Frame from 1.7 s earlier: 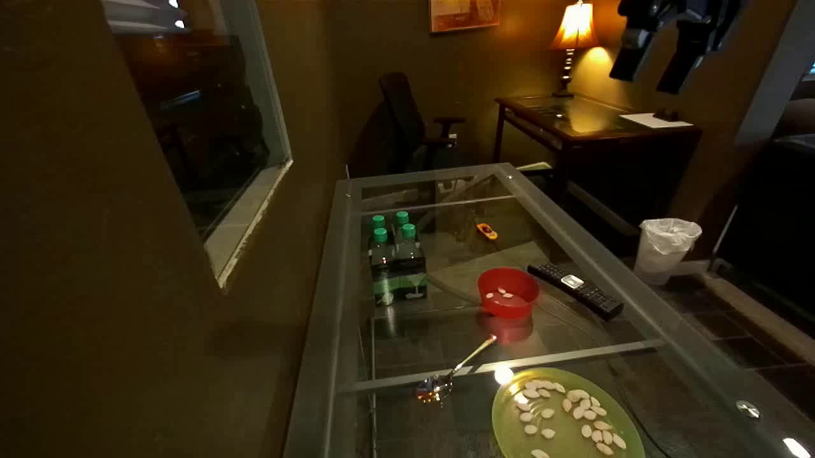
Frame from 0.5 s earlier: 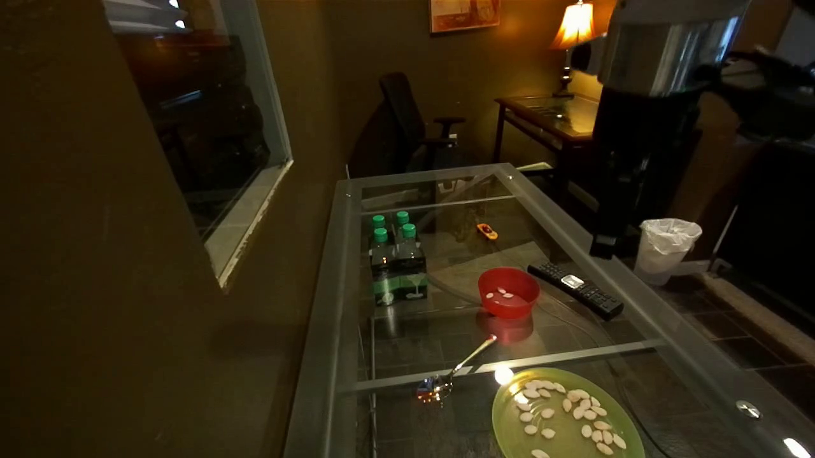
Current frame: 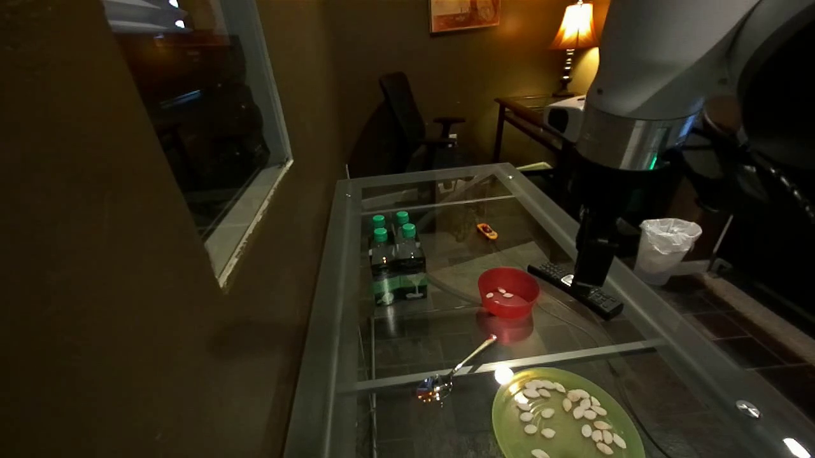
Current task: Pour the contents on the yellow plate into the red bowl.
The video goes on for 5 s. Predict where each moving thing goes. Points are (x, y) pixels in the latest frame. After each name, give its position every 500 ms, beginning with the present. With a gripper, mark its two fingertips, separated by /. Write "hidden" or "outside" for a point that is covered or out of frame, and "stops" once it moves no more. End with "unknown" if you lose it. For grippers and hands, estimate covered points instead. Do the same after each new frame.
yellow-green plate: (568, 433) (568, 433) (568, 433) (568, 433) (568, 433) (557, 428) (545, 422) (543, 413) (548, 405) stops
white seeds: (568, 424) (568, 424) (568, 424) (568, 424) (568, 424) (560, 421) (551, 418) (550, 411) stops
gripper: (582, 243)/(577, 288) (579, 290)/(585, 342) (566, 325)/(580, 380) (551, 340)/(558, 372) (539, 353)/(542, 373) (536, 363)/(537, 372) (529, 362)/(530, 365) (534, 351)/(534, 354) (549, 330)/(549, 332) (554, 333)/(554, 336) (556, 337)/(556, 340)

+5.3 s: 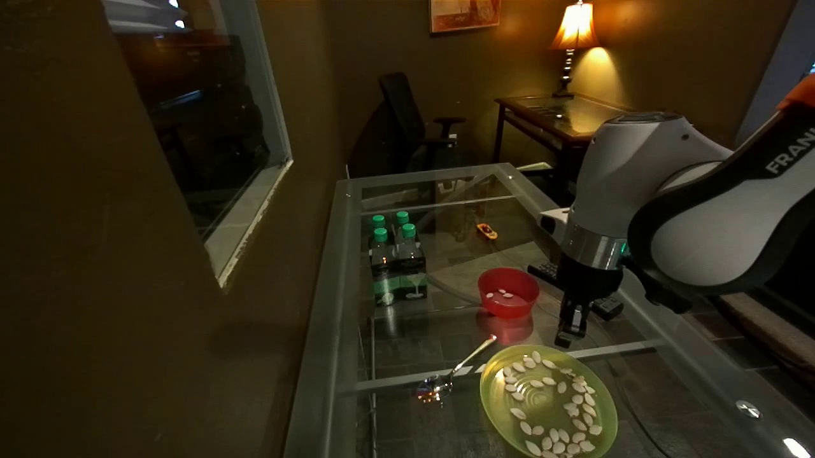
yellow-green plate: (549, 405) (549, 405) (549, 405) (549, 405) (551, 407) (551, 407) (570, 392) (614, 319) (619, 292) (613, 278) (598, 267)
white seeds: (555, 408) (555, 408) (555, 408) (555, 408) (557, 411) (558, 411) (574, 395) (614, 323) (617, 297) (610, 285) (593, 281)
gripper: (561, 343)/(561, 345) (562, 348)/(560, 362) (562, 353)/(559, 361) (563, 356)/(561, 361) (563, 363)/(562, 365) (561, 362)/(560, 363) (575, 345)/(574, 346) (616, 272)/(616, 273) (626, 231)/(625, 232) (622, 231)/(622, 232) (607, 219)/(606, 220)

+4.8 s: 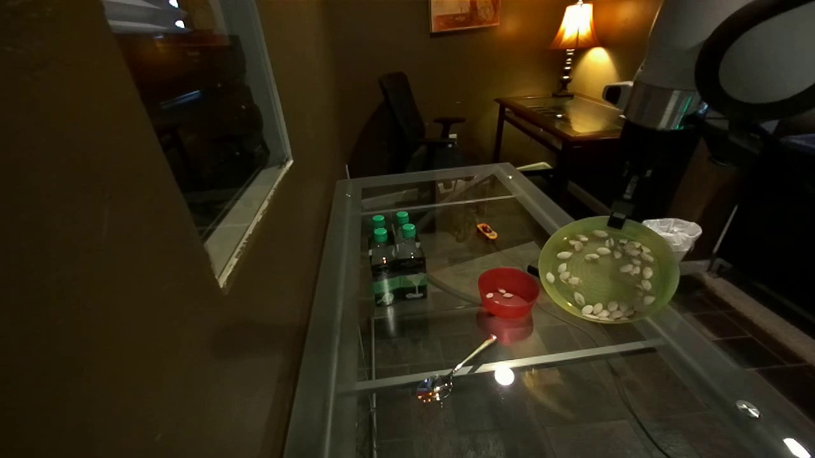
yellow-green plate: (609, 270) (583, 263) (560, 256) (552, 247) (545, 240) (547, 239) stops
white seeds: (606, 277) (574, 286) (546, 285) (539, 276) (534, 270) stops
gripper: (615, 224)/(614, 225) (589, 218)/(589, 219) (571, 213)/(571, 214) (564, 203)/(563, 204) (558, 198)/(557, 199) (558, 194)/(557, 195) (559, 190)/(558, 191) stops

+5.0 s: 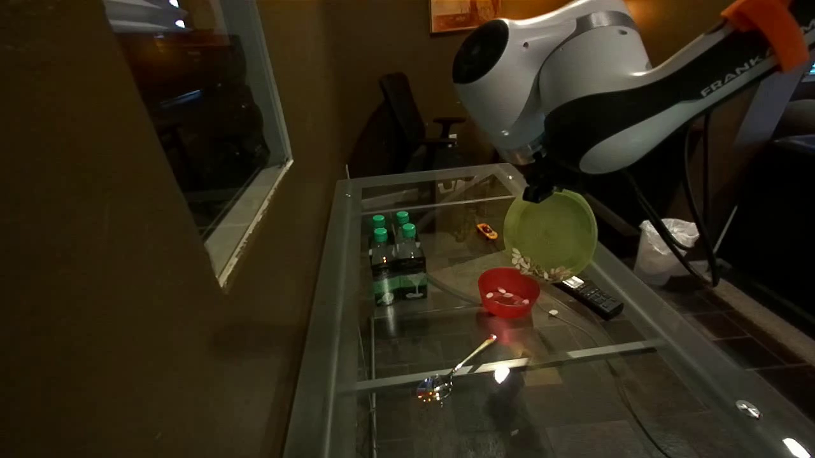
yellow-green plate: (550, 235) (551, 236) (555, 242) (554, 241) (552, 239) (547, 234) (549, 225) (563, 217) (575, 225) (582, 259) (589, 293)
white seeds: (536, 270) (537, 272) (529, 286) (523, 294) (520, 294) (517, 292) (513, 291) (509, 296) stops
gripper: (556, 185)/(556, 187) (557, 185)/(556, 187) (564, 193)/(563, 194) (564, 192)/(563, 193) (563, 189)/(562, 191) (563, 187)/(563, 189) (558, 165)/(557, 166) (574, 152)/(573, 154) (585, 181)/(585, 182) (584, 210)/(583, 211) (577, 249)/(578, 250)

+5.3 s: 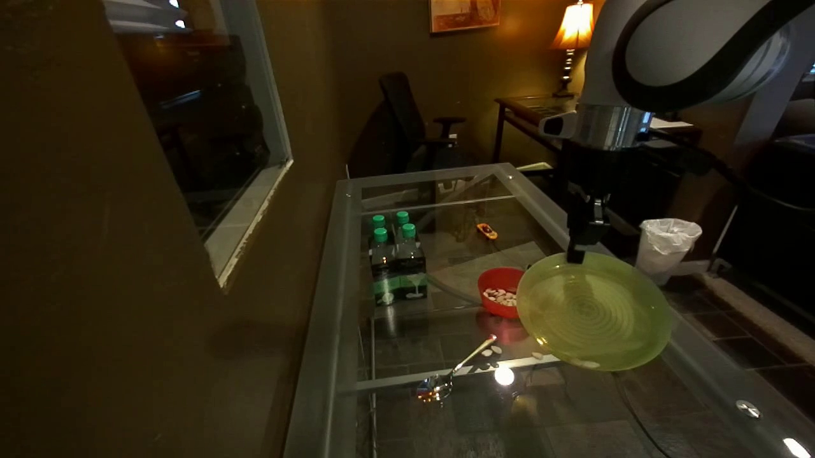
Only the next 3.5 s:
yellow-green plate: (593, 312) (594, 345) (595, 378) (588, 404) (580, 418) (576, 426) stops
gripper: (574, 260)/(574, 261) (575, 268)/(576, 269) (567, 317)/(568, 318) (546, 345)/(547, 346) (534, 362)/(535, 363) (517, 352)/(527, 365) (530, 303)/(547, 333) (598, 266)/(605, 301)

